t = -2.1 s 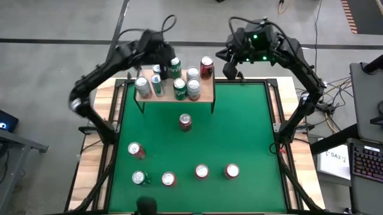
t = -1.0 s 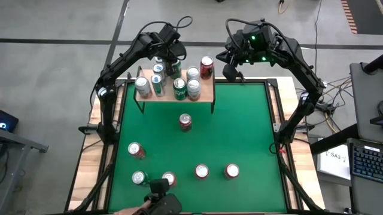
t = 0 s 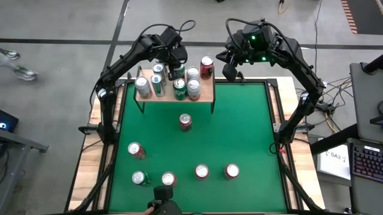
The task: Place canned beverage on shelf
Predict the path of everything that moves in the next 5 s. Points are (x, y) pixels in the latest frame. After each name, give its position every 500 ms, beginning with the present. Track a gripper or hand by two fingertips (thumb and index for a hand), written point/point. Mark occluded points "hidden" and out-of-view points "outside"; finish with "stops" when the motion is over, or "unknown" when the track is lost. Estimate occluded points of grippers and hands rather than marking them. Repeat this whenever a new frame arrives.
silver soda can: hidden hidden hidden hidden hidden hidden hidden hidden hidden (19, 101) (31, 79)
bystander's left hand: outside outside outside (16, 94)/(19, 100) outside outside outside outside outside (16, 94)/(13, 101) (30, 73)/(26, 80)
bystander's right hand: outside outside (2, 29)/(11, 40) (30, 77)/(40, 86) outside outside outside outside (45, 145)/(49, 151) (17, 96)/(19, 105) (28, 76)/(30, 84)
robot's left gripper: (180, 65)/(180, 65) (182, 69)/(182, 69) (179, 63)/(179, 63) (179, 66)/(179, 66) (180, 68)/(180, 68) (180, 69)/(180, 69) (174, 63)/(174, 63) (159, 73)/(159, 73) (154, 77)/(154, 77) (157, 80)/(157, 80) (161, 82)/(161, 82)

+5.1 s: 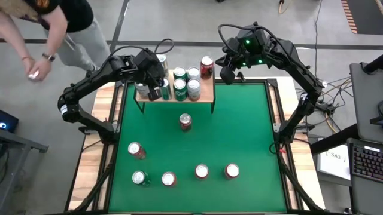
silver soda can: (35, 75) (83, 27) hidden hidden hidden hidden hidden hidden hidden hidden hidden
bystander's left hand: (34, 69)/(29, 76) (79, 23)/(78, 29) outside outside outside outside outside outside outside outside outside
bystander's right hand: (31, 72)/(34, 80) (79, 24)/(82, 32) outside outside outside outside outside outside outside outside outside
robot's left gripper: (162, 83)/(162, 83) (159, 78)/(159, 78) (160, 79)/(160, 79) (161, 81)/(161, 81) (162, 81)/(162, 81) (158, 76)/(158, 76) (151, 66)/(151, 66) (156, 68)/(156, 68) (158, 70)/(158, 70) (156, 68)/(156, 68) (154, 65)/(154, 65)

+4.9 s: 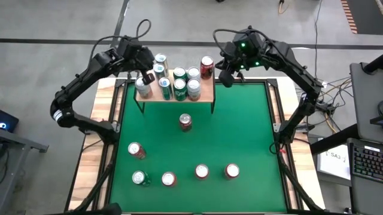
robot's left gripper: (153, 64)/(153, 64) (153, 70)/(153, 70) (155, 65)/(155, 65) (153, 66)/(153, 66) (158, 69)/(158, 69) (160, 70)/(160, 70) (158, 68)/(158, 68) (156, 59)/(156, 59) (150, 54)/(150, 54) (152, 54)/(152, 54) (154, 53)/(154, 53)
robot's right gripper: (215, 67)/(215, 67) (203, 79)/(203, 79) (207, 86)/(207, 86) stops

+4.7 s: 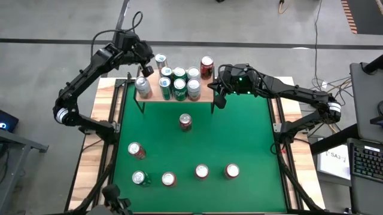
robot's left gripper: (154, 56)/(154, 56) (154, 54)/(154, 54) (156, 56)/(156, 56) (151, 56)/(151, 56) (153, 57)/(153, 57) (156, 60)/(156, 60) (158, 59)/(158, 59) (160, 59)/(160, 59) (162, 60)/(162, 60) (160, 59)/(160, 59) (157, 73)/(157, 73)

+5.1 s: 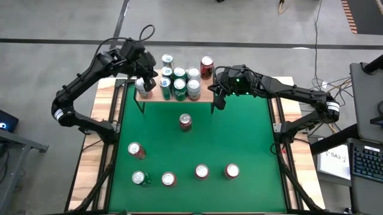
robot's left gripper: (158, 75)/(158, 75) (157, 85)/(157, 85) (156, 99)/(156, 99) (160, 121)/(160, 121) (155, 132)/(155, 132) (151, 143)/(151, 143) (152, 143)/(152, 143) (151, 135)/(151, 135) (151, 138)/(151, 138) (154, 147)/(153, 154) (161, 153)/(159, 162)
robot's right gripper: (207, 88)/(207, 88) (206, 92)/(206, 92) (202, 97)/(202, 97) (207, 119)/(207, 119) (208, 141)/(208, 141) (204, 148)/(204, 148) (187, 140)/(187, 140) (181, 139)/(181, 139) stops

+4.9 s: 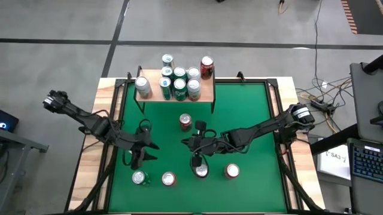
red soda can: (169, 179) (169, 179) (169, 179) (169, 179) (169, 179) (168, 179) (166, 175) (161, 136) (146, 74) (140, 51) (148, 55)
robot's left gripper: (158, 150)/(157, 159) (165, 164)/(162, 175) (169, 167)/(165, 181) (171, 173)/(168, 188) (170, 172)/(168, 187) (171, 174)/(169, 188) (170, 172)/(167, 185) (158, 132)/(157, 146) (141, 62)/(146, 76) (131, 36)/(139, 46) (145, 44)/(150, 54)
robot's right gripper: (181, 141)/(181, 141) (188, 141)/(188, 141) (193, 152)/(193, 152) (199, 164)/(199, 164) (201, 168)/(201, 167) (201, 168)/(201, 168) (201, 168)/(201, 168) (199, 164)/(199, 164) (199, 134)/(199, 134) (199, 120)/(199, 120) (199, 119)/(199, 119)

